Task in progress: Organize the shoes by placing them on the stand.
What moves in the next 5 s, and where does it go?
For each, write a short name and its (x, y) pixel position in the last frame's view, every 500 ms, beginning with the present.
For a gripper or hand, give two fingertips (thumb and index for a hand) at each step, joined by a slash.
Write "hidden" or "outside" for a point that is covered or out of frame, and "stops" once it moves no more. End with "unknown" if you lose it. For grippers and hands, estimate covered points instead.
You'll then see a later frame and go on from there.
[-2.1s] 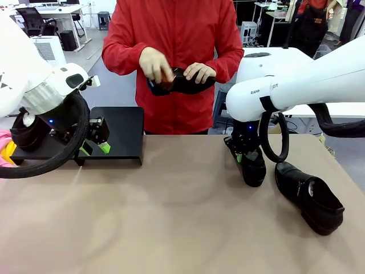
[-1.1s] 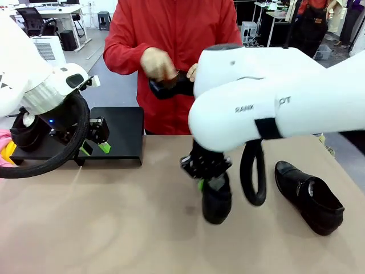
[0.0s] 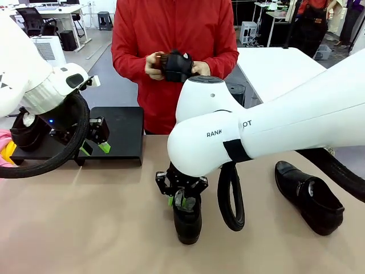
black leather shoe: (178, 67) (200, 66) (208, 63) (217, 63) (220, 65) (222, 66) (221, 55) (227, 56) (203, 69) (205, 73) (215, 70)
brown wooden shoe brush: (161, 62) (179, 62) (190, 55) (188, 59) (184, 59) (179, 59) (190, 53) (177, 63) (198, 51) (200, 54) (193, 64)
hand on the left: (164, 54)/(162, 72) (177, 54)/(179, 60) (190, 47)/(193, 53) (188, 50)/(192, 58) (184, 50)/(187, 60) (180, 51)/(183, 61) (191, 44)/(197, 56) (177, 55)/(181, 68) (209, 37)/(201, 47) (209, 40)/(201, 51) (201, 52)/(194, 63)
hand on the right: (193, 63)/(192, 71) (198, 68)/(189, 82) outside outside outside (220, 66)/(216, 87) (205, 65)/(210, 59) (222, 57)/(219, 75) (208, 68)/(206, 83) (210, 70)/(208, 85) (220, 55)/(217, 84)
robot's left gripper: (108, 150)/(92, 152) (108, 150)/(92, 152) (108, 150)/(92, 152) (108, 150)/(92, 152) (134, 156)/(117, 158) (168, 178)/(150, 184) (177, 188)/(160, 191) (183, 200)/(166, 203) (185, 215)/(169, 217) (176, 214)/(175, 214) (174, 204)/(173, 204)
robot's right gripper: (182, 203)/(169, 201) (189, 192)/(161, 185) (191, 198)/(160, 190) (190, 196)/(158, 189) (235, 173)/(202, 158) (265, 177)/(233, 157) (261, 175)/(228, 156) stops

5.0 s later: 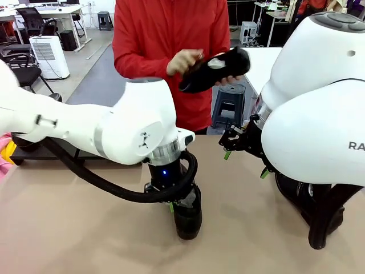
black leather shoe: (186, 199) (134, 154) (75, 127) (55, 118) (57, 120) (59, 120) (62, 119) (64, 118) (66, 122) (65, 125) (64, 127)
black leather shoe: (215, 70) (219, 68) (220, 65) (214, 57) (220, 53) (218, 55) (216, 58) (214, 61) (214, 70) (213, 68) (213, 65)
brown wooden shoe brush: (193, 64) (191, 65) (189, 67) (193, 56) (191, 63) (190, 63) (189, 64) (188, 64) (193, 67) (194, 65) (193, 62)
hand on the left: (201, 52)/(194, 63) (199, 55)/(191, 66) (196, 61)/(190, 72) (200, 51)/(197, 63) (192, 55)/(198, 66) (191, 54)/(194, 65) (191, 53)/(189, 64) (190, 53)/(185, 63) (201, 56)/(194, 67) (200, 56)/(194, 66) (199, 54)/(193, 65)
hand on the right: (220, 55)/(217, 84) (220, 60)/(217, 84) (218, 63)/(217, 80) (202, 72)/(207, 64) (204, 79)/(213, 59) outside outside outside (218, 51)/(214, 77) outside outside
robot's left gripper: (174, 204)/(173, 204) (101, 156)/(100, 157) (49, 136)/(48, 136) (33, 133)/(32, 133) (36, 135)/(35, 135) (32, 127)/(30, 127) (44, 129)/(43, 129) (51, 131)/(50, 131) (52, 132)/(49, 132) (51, 126)/(34, 127) (54, 124)/(36, 125)
robot's right gripper: (261, 175)/(228, 157) (261, 175)/(229, 156) (247, 185)/(213, 170) (219, 202)/(184, 192) stops

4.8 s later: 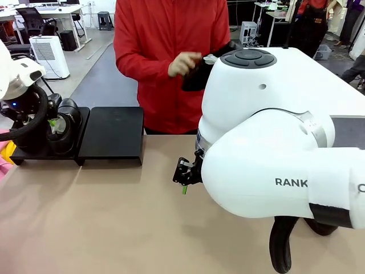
black leather shoe: (213, 67) (213, 63) (215, 55) (217, 64) (219, 73) (218, 82) (221, 86) hidden hidden (339, 192) (339, 193)
brown wooden shoe brush: (194, 63) (192, 60) (190, 61) (181, 66) (173, 71) (156, 81) (157, 87) (163, 92) (180, 99) (184, 104) (181, 104)
hand on the left: (200, 55)/(194, 66) (197, 52)/(192, 64) (192, 52)/(195, 62) (183, 57)/(184, 67) (175, 63)/(173, 72) (158, 73)/(154, 84) (159, 79)/(156, 91) (164, 84)/(161, 97) (182, 92)/(178, 104) (187, 97)/(180, 109) (185, 97)/(179, 110)
robot's left gripper: (55, 123)/(37, 124) (54, 126)/(36, 127) (54, 125)/(36, 126) (52, 100)/(32, 101) (90, 128)/(74, 129) (87, 154)/(73, 156) stops
robot's right gripper: (221, 200)/(186, 190) (222, 200)/(186, 190) (222, 200)/(186, 190) (222, 200)/(186, 190) (222, 200)/(186, 190) (222, 200)/(186, 190) (222, 201)/(186, 191) (228, 200)/(191, 191) (245, 191)/(206, 192) (263, 184)/(227, 189) (261, 185)/(225, 191)

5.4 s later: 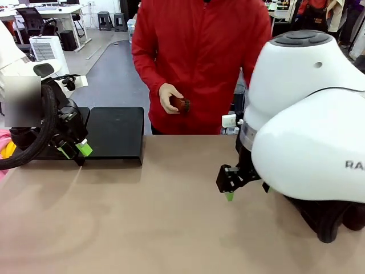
brown wooden shoe brush: (180, 104) (167, 102) (154, 100) (153, 100) (152, 101) (153, 101) (154, 102) (155, 102) (156, 103) stops
hand on the left: (182, 97)/(177, 110) (169, 95)/(166, 108) (156, 94)/(154, 107) (153, 95)/(152, 109) (150, 97)/(150, 110) (150, 98)/(150, 111) (151, 98)/(151, 111) (152, 98)/(152, 111) (153, 99)/(153, 112) stops
hand on the right: outside outside (204, 128)/(208, 132) (208, 130)/(211, 133) (211, 132)/(214, 134) (212, 131)/(216, 134) (213, 130)/(217, 133) (214, 131)/(218, 133) (215, 132)/(218, 135) stops
robot's right gripper: (271, 193)/(236, 198) (306, 190)/(278, 197) (310, 189)/(283, 197) (319, 186)/(293, 193) (348, 182)/(327, 193) (346, 180)/(328, 189) (341, 177)/(320, 184) (340, 185)/(319, 191) (338, 190)/(317, 195) (334, 192)/(313, 196) (337, 195)/(316, 198)

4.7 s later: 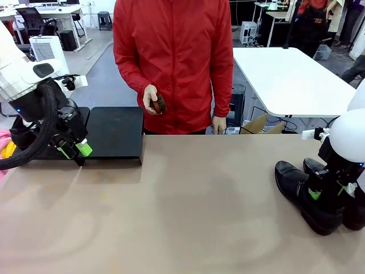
black leather shoe: (309, 197) (309, 197) (309, 197) (304, 194) (281, 180) (255, 187) (229, 193) (214, 196) (205, 198) (196, 199) (193, 200)
robot's right gripper: (335, 194)/(314, 197) (336, 197)/(317, 200) (328, 205)/(323, 205) (323, 201)/(322, 201) (281, 189)/(279, 189) (238, 210)/(237, 209) (236, 208)/(235, 208) (213, 204)/(212, 204) (207, 207)/(200, 206) (220, 201)/(198, 197) (231, 204)/(200, 197)

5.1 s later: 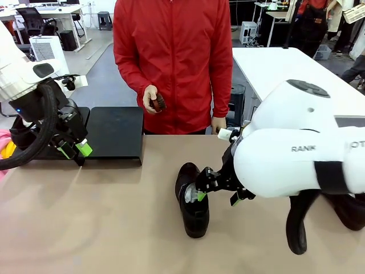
robot's left gripper: (89, 154)/(74, 156) (89, 154)/(74, 156) (110, 157)/(96, 157) (179, 155)/(163, 156) (198, 156)/(181, 158) (216, 163)/(196, 168) (221, 172)/(201, 178) (222, 182)/(201, 184) (222, 189)/(202, 190) (217, 196)/(198, 197) (212, 200)/(202, 200)
robot's right gripper: (229, 205)/(199, 198) (227, 202)/(197, 195) (240, 196)/(209, 185) (298, 168)/(268, 148) stops

